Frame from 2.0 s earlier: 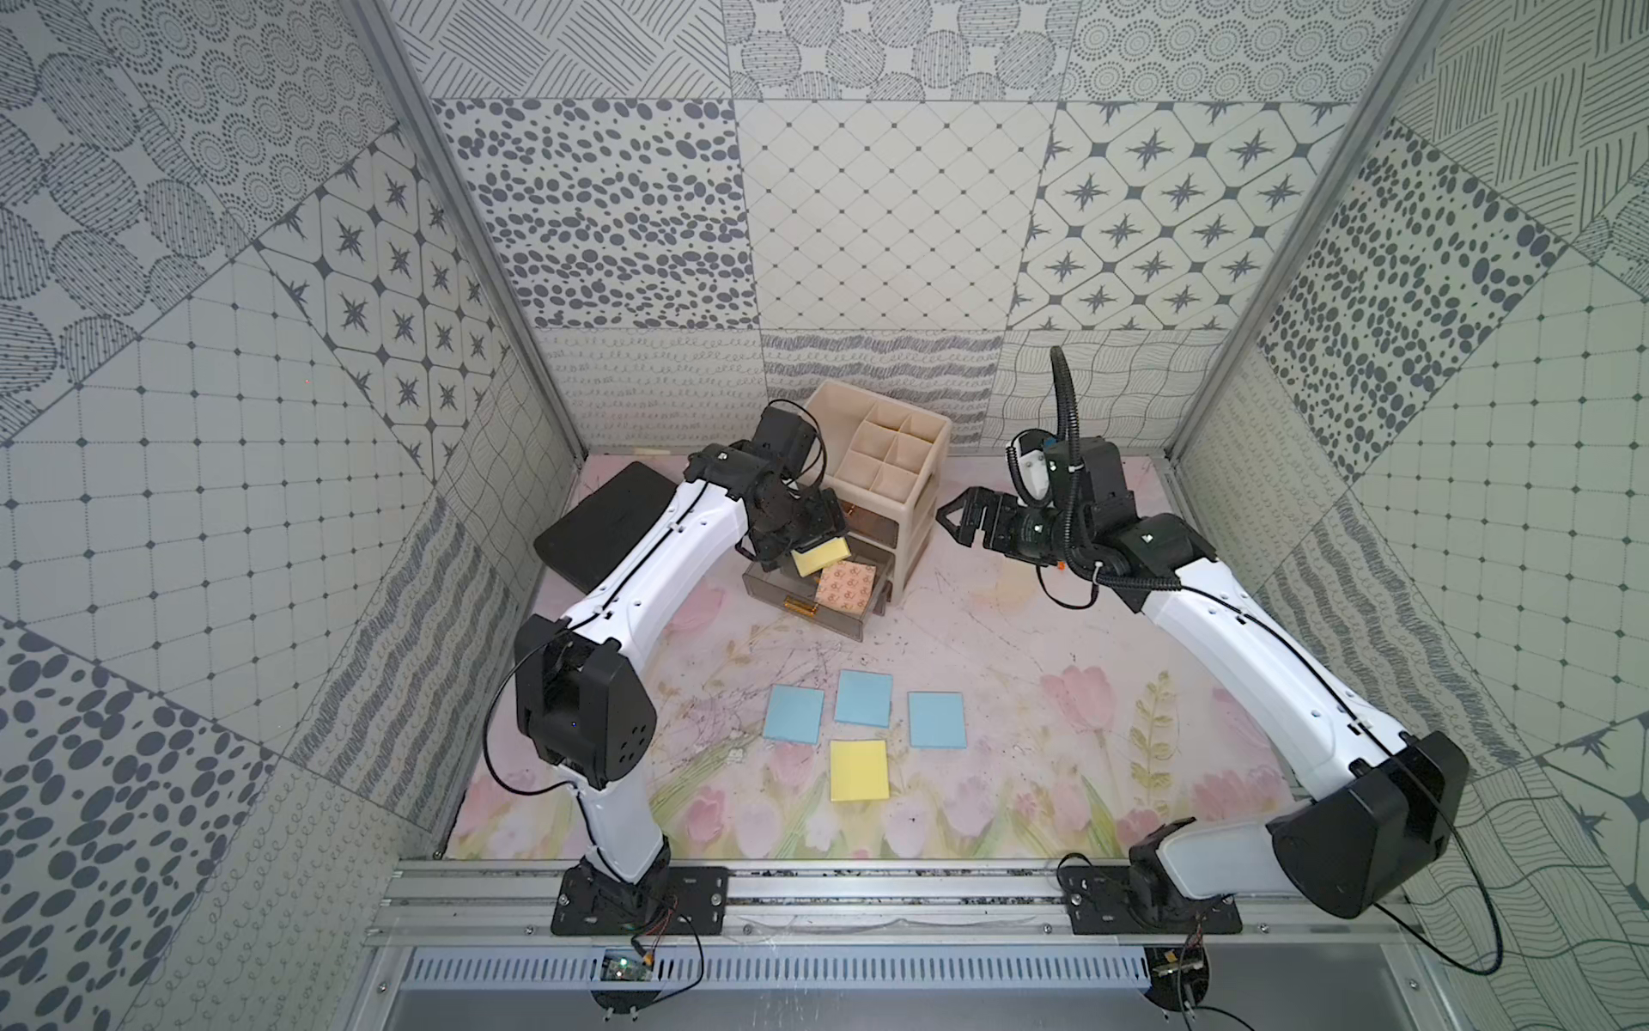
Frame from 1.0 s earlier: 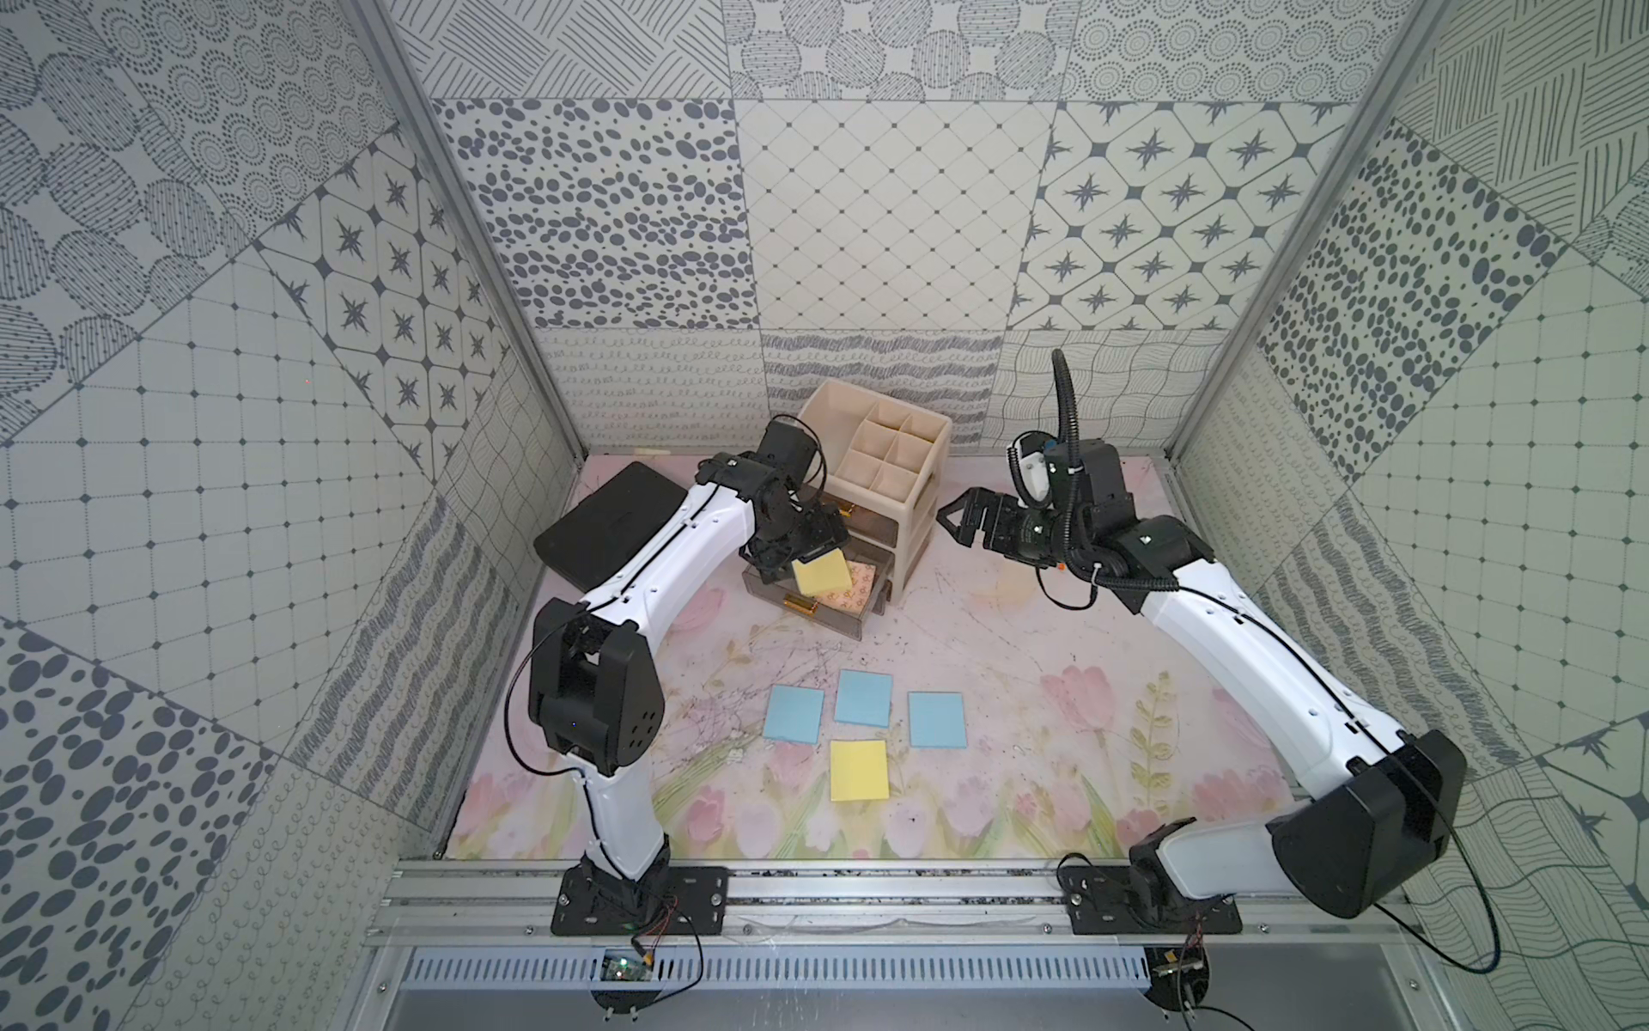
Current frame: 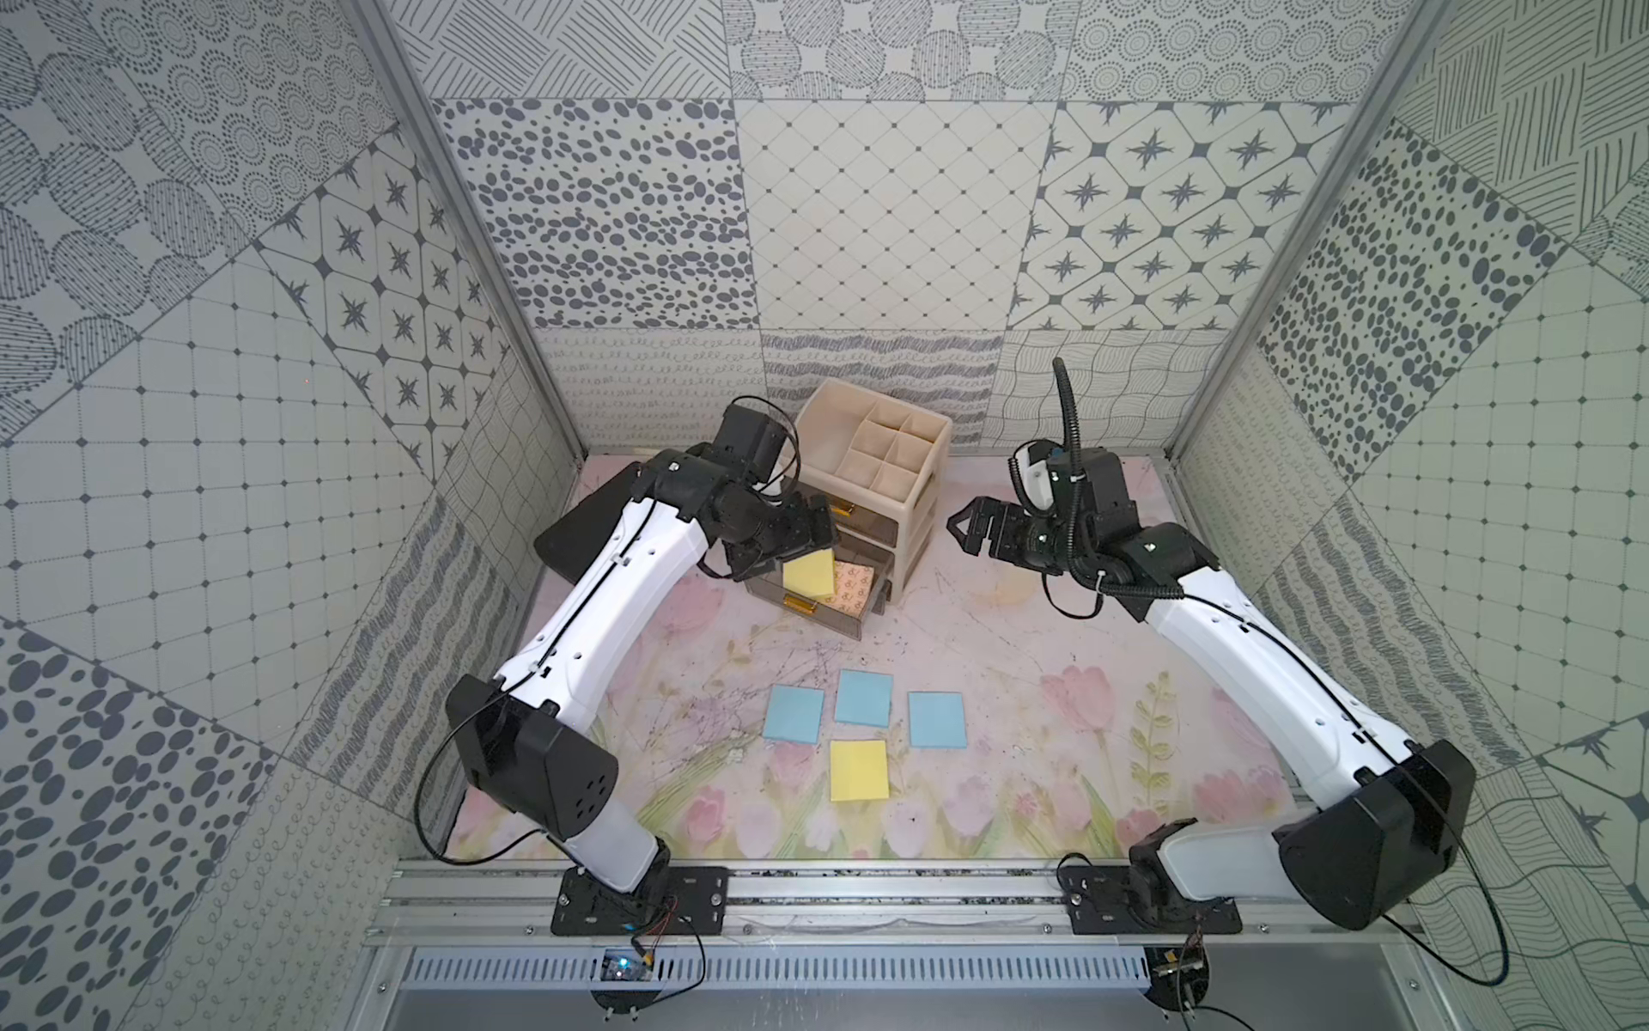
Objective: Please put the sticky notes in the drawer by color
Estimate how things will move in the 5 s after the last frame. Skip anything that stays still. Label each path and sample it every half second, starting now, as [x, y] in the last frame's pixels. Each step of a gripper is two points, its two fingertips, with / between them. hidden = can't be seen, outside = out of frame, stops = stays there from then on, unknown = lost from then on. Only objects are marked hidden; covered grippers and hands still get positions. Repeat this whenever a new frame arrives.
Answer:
yellow sticky note pad: [858, 771] [858, 771] [858, 771] [858, 771] [857, 770] [851, 767] [845, 747] [824, 646] [812, 571] stops
robot's left gripper: [777, 564]/[839, 540] [760, 716]/[827, 700] [793, 779]/[863, 767] [831, 778]/[899, 768] [831, 776]/[898, 767] [830, 774]/[884, 769] [821, 754]/[877, 746] [797, 628]/[851, 606] [787, 575]/[834, 548] [794, 566]/[837, 536] [799, 564]/[846, 531]

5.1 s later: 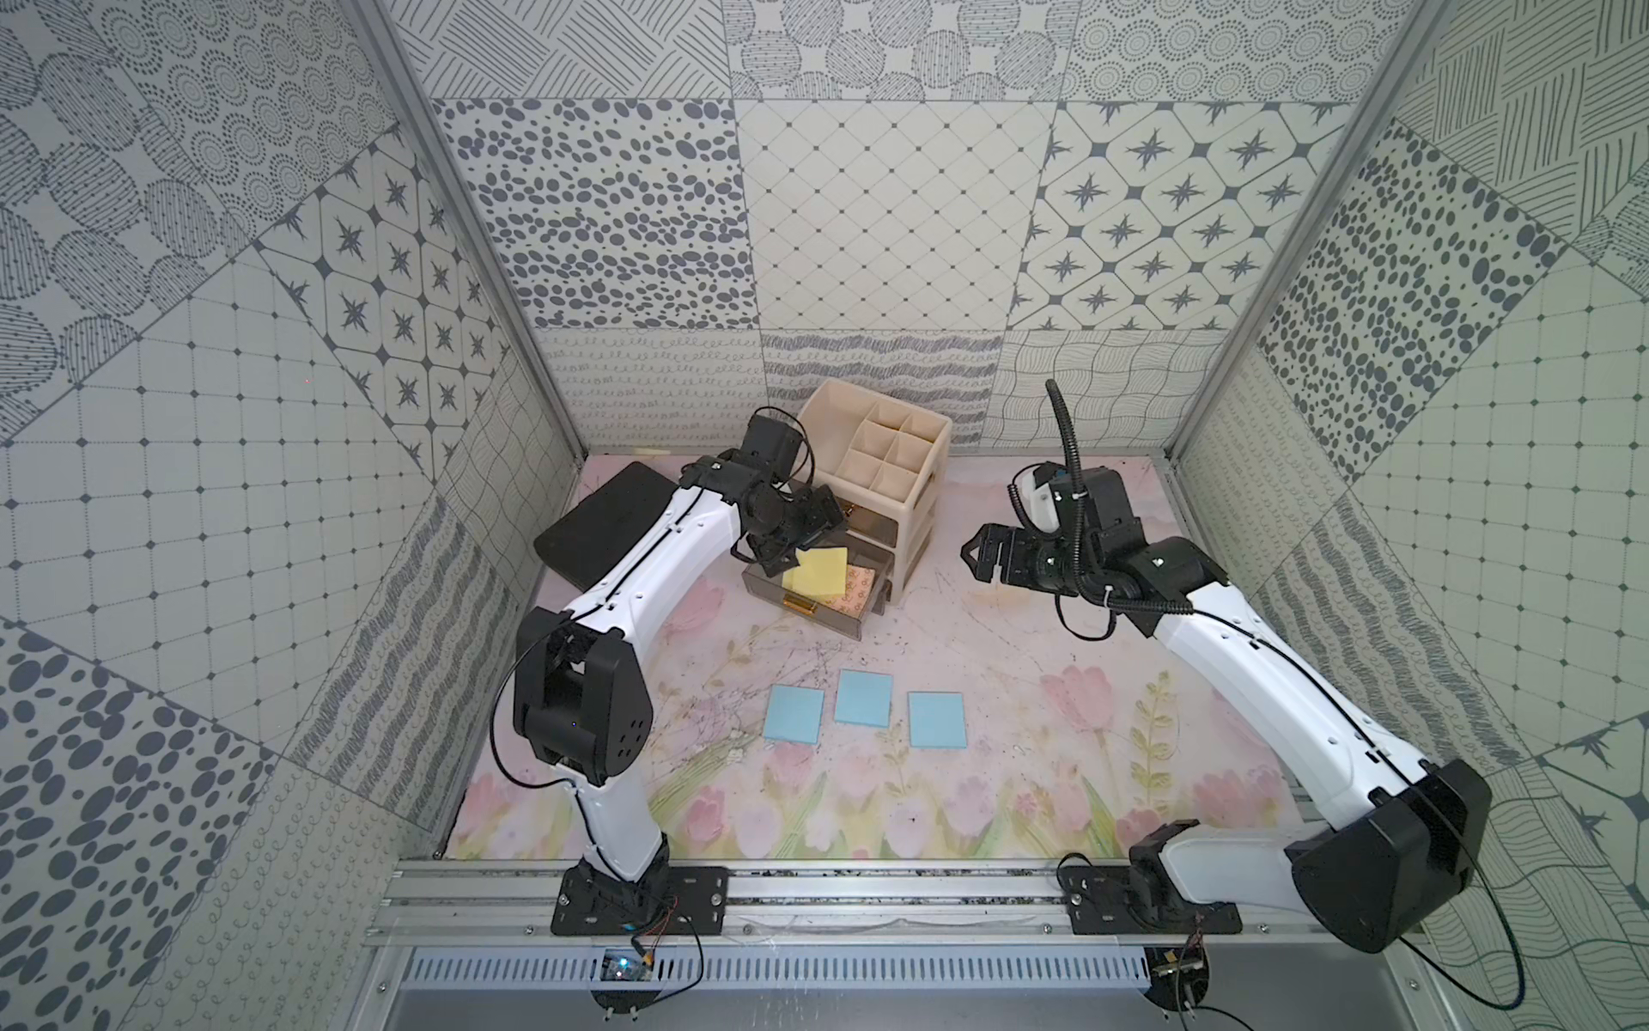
yellow sticky note pad: [809, 572] [809, 577] [809, 577] [810, 575] [811, 571] [820, 553] [834, 530] hidden hidden hidden hidden
yellow sticky note pad: [819, 572] [814, 572] [814, 572] [815, 570] [816, 565] [823, 548] [837, 527] hidden hidden hidden hidden
pink patterned sticky note pad: [845, 585] [845, 585] [845, 585] [846, 584] [850, 581] [859, 566] [871, 547] hidden hidden hidden hidden
gray drawer with orange handle: [819, 577] [819, 577] [819, 577] [821, 576] [824, 573] [835, 556] [850, 535] [859, 519] stops
robot's left gripper: [800, 561]/[847, 528] [777, 546]/[816, 523] [766, 630]/[767, 629] [777, 637]/[778, 636] [793, 615]/[793, 614] [800, 583]/[801, 582] [813, 546]/[814, 545] [829, 518]/[830, 517] [812, 519]/[825, 507] [779, 500]/[793, 485] [753, 476]/[764, 461]
robot's right gripper: [963, 551]/[1021, 563] [960, 515]/[1016, 524] [930, 429]/[932, 429] [886, 408]/[893, 410] [880, 417]/[887, 418] [886, 411]/[893, 412] [886, 412]/[891, 413] [887, 413]/[891, 413] [885, 422]/[894, 423] [898, 415]/[920, 416] [978, 513]/[987, 514]

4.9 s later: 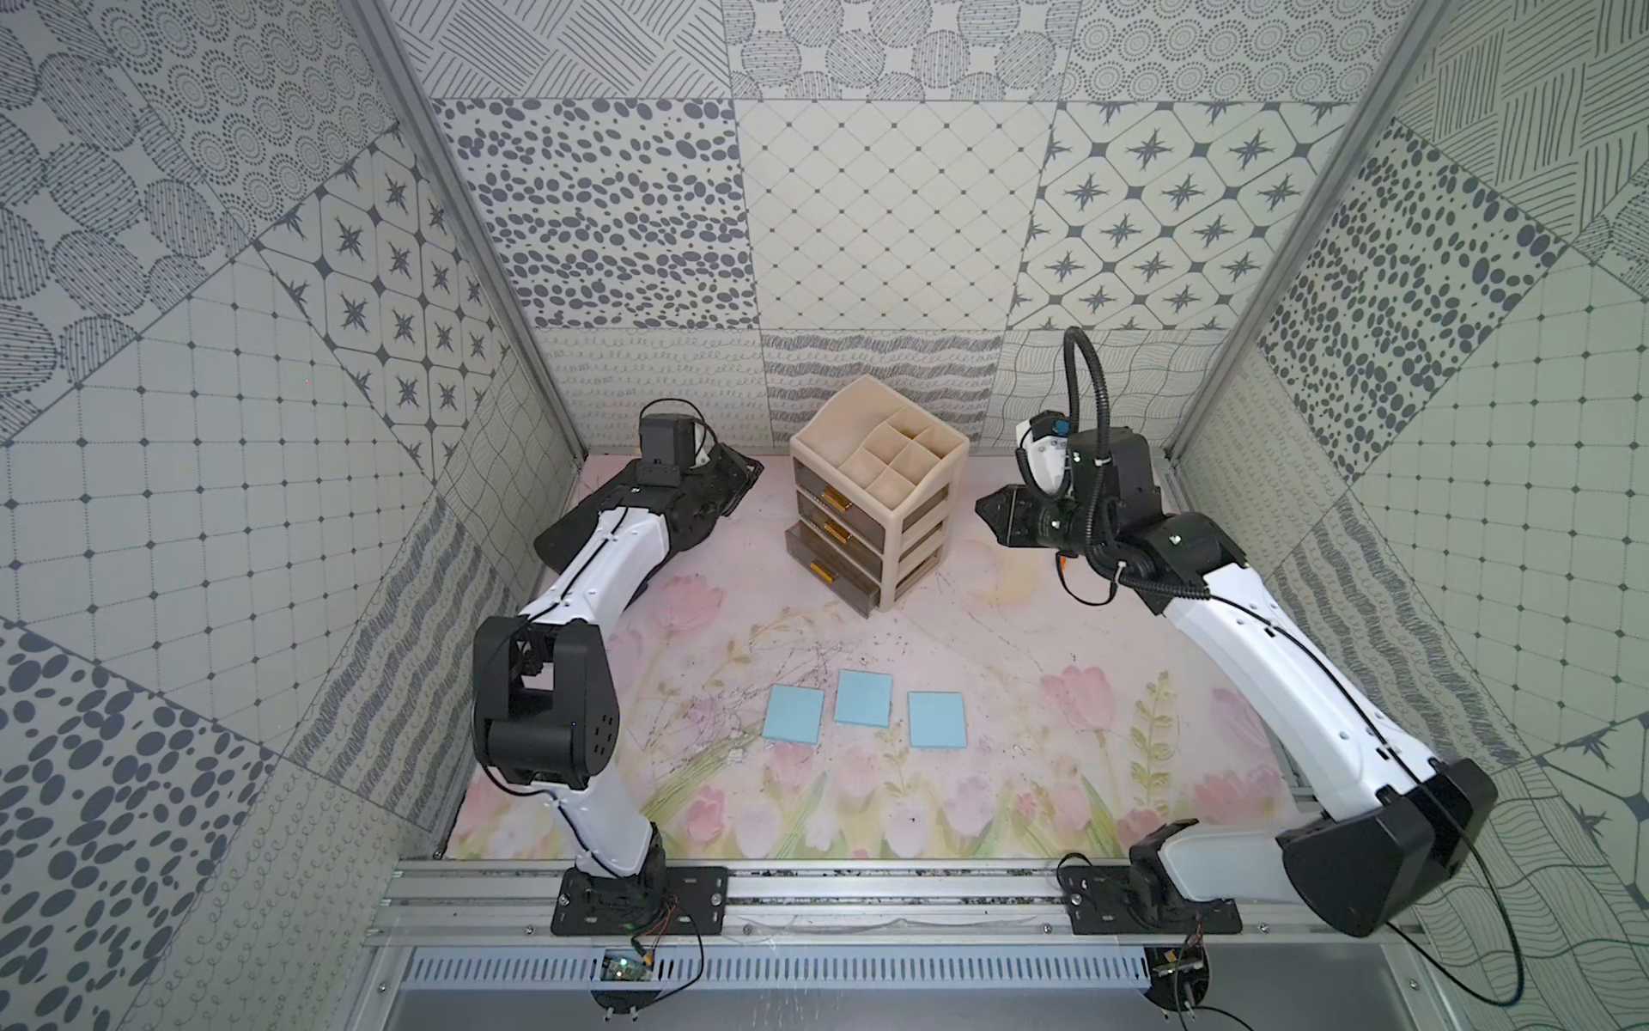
beige drawer organizer: [876, 492] [876, 492] [876, 492] [880, 494] [884, 496] [897, 507] stops
gray drawer with orange handle: [858, 523] [858, 523] [858, 523] [862, 526] [868, 530] [887, 543] [902, 556] stops
gray drawer with orange handle: [845, 562] [845, 562] [845, 562] [850, 564] [856, 566] [880, 581] [897, 595] stops
robot's left gripper: [751, 482]/[764, 466] [771, 456]/[781, 438] [793, 465]/[800, 447] [799, 490]/[806, 473] [806, 476]/[814, 460] [815, 505]/[823, 489] [830, 528]/[840, 512] [797, 552]/[814, 534] [820, 681]/[834, 670] [855, 674]/[871, 659] [885, 666]/[899, 651]
robot's right gripper: [975, 506]/[984, 507] [952, 525]/[961, 527] [952, 518]/[962, 520] [947, 512]/[958, 515] [948, 507]/[959, 511] [953, 499]/[964, 502] [959, 494]/[971, 498] [1007, 520]/[1027, 528] [997, 475]/[1022, 480] [965, 442]/[991, 446] [952, 438]/[977, 442]

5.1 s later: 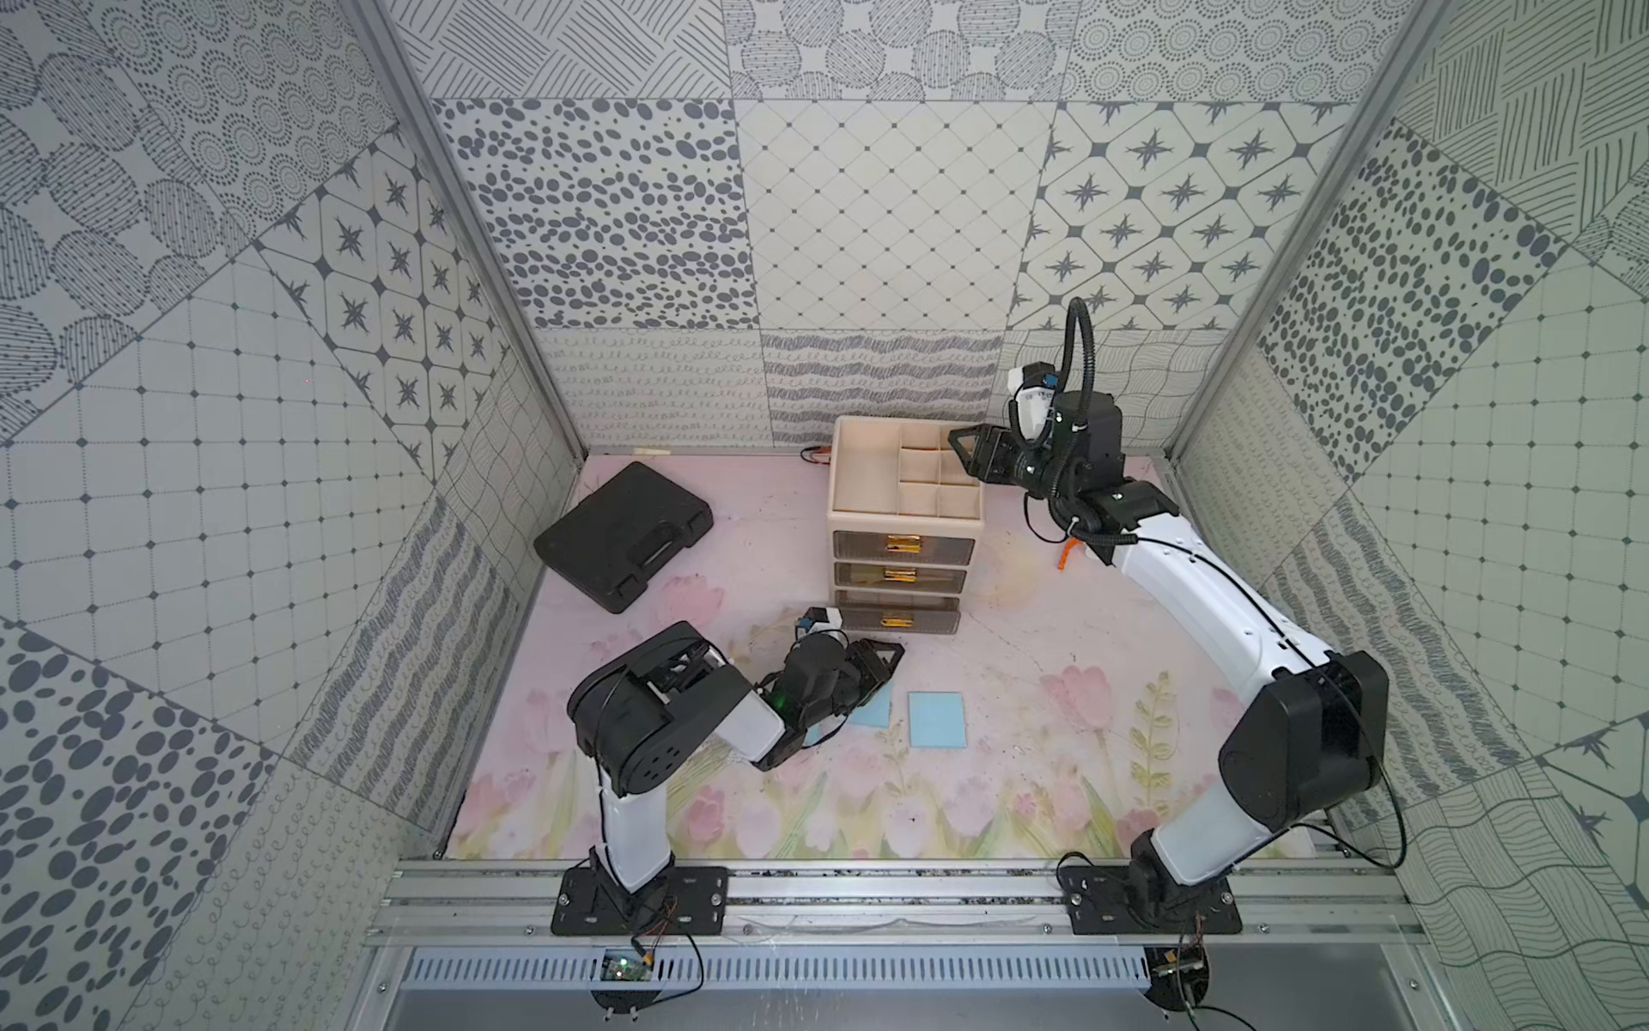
robot's left gripper: [890, 663]/[903, 650] [905, 632]/[917, 620] [903, 628]/[914, 618] [900, 631]/[911, 621] [890, 637]/[902, 627] [888, 634]/[899, 624] [889, 623]/[899, 614] [889, 616]/[895, 609] [890, 614]/[895, 608] [888, 622]/[892, 617] [886, 649]/[890, 643]

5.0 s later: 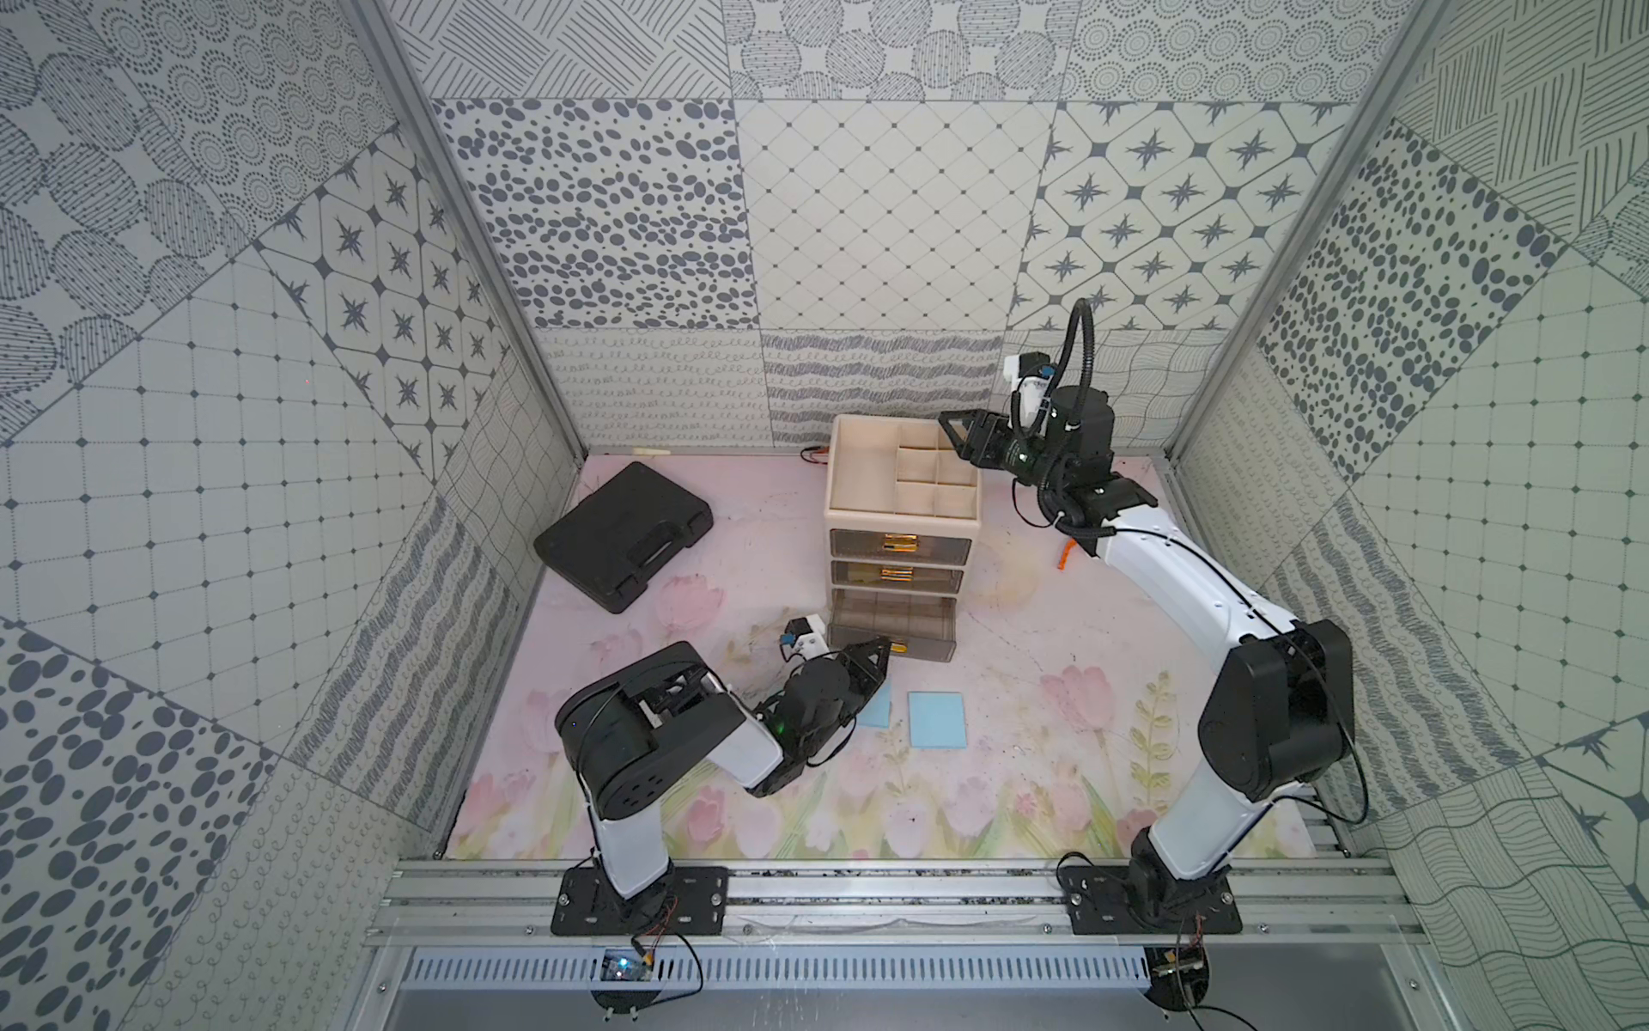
robot's left gripper: [886, 649]/[890, 643] [883, 670]/[887, 664] [881, 675]/[885, 670] [881, 674]/[894, 658] [858, 671]/[900, 640] [813, 713]/[881, 708] [796, 714]/[862, 725] [829, 713]/[892, 724] stops
robot's right gripper: [940, 418]/[961, 422] [939, 417]/[961, 421] [938, 416]/[960, 420] [937, 408]/[965, 414] [959, 444]/[1000, 453] [980, 488]/[1030, 499] [982, 503]/[1033, 514] stops

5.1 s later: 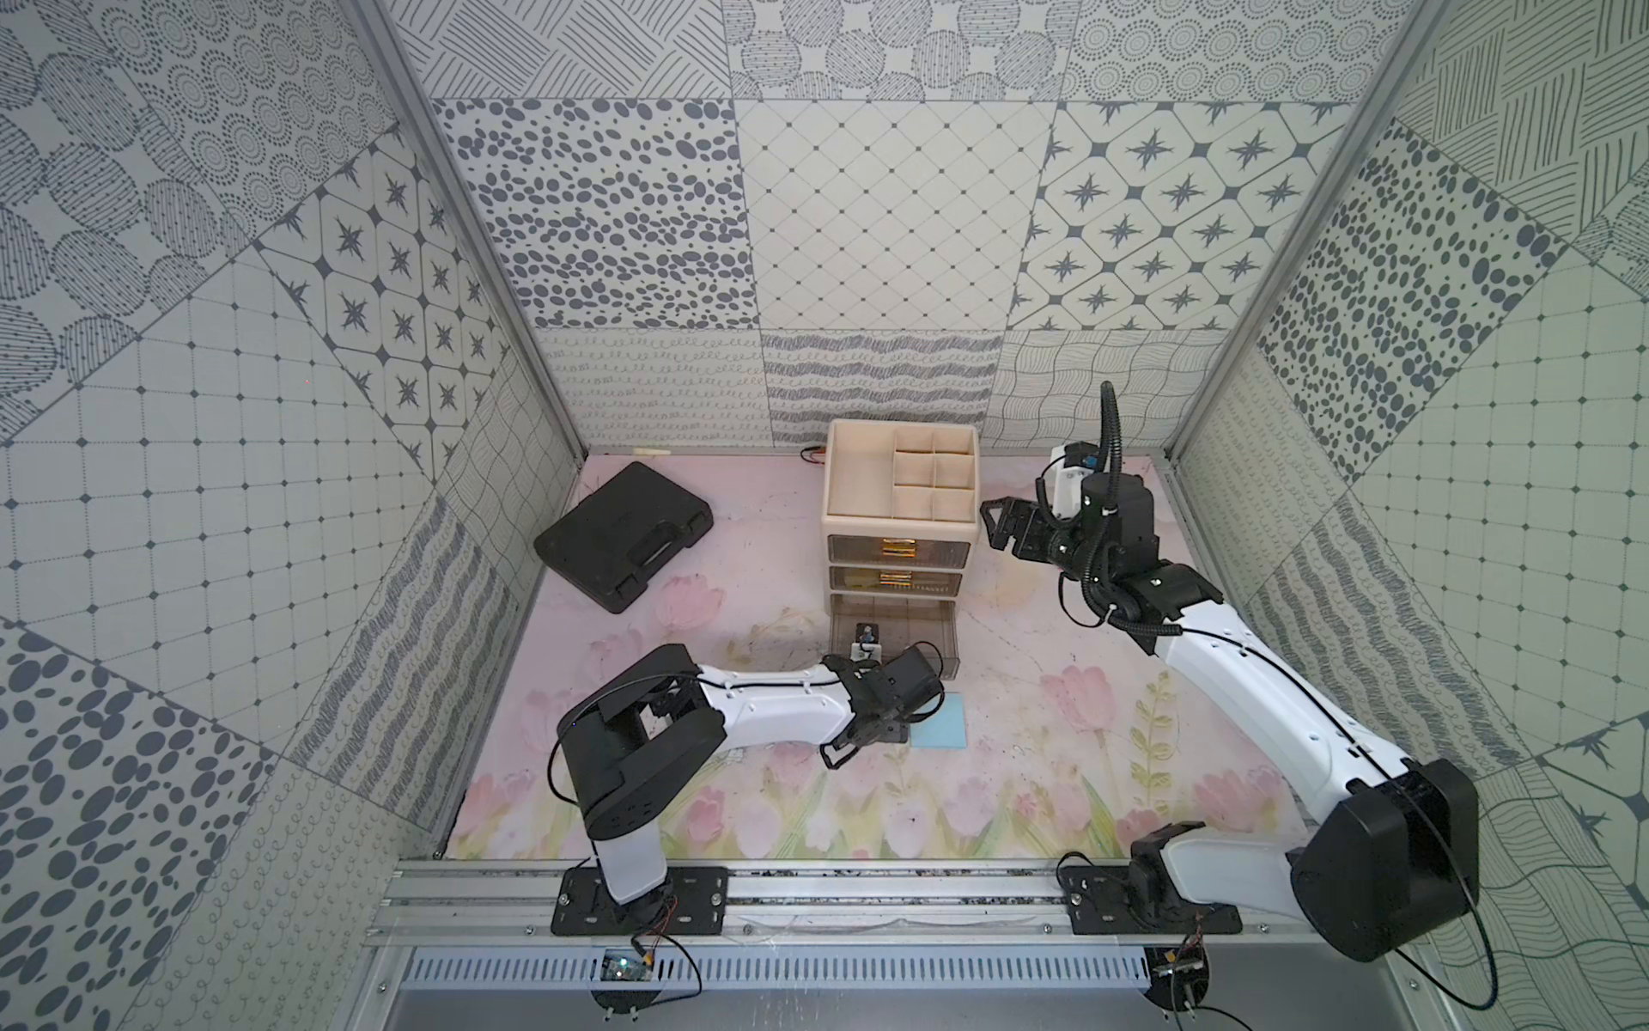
robot's left gripper: [839, 709]/[890, 713] [839, 732]/[890, 737] [841, 730]/[895, 733] [834, 659]/[888, 653] [848, 642]/[900, 638] [848, 638]/[903, 635] [842, 631]/[900, 629] [770, 681]/[841, 683] [752, 733]/[820, 740] [763, 723]/[827, 729] [764, 716]/[823, 719]
robot's right gripper: [982, 507]/[1033, 517] [981, 506]/[1033, 517] [978, 503]/[1028, 514] [976, 504]/[1026, 514] [977, 506]/[1027, 517] [975, 508]/[1024, 519] [975, 509]/[1024, 520] [974, 524]/[1025, 533] [965, 549]/[1025, 553] [959, 562]/[1019, 566] [958, 564]/[1017, 568]

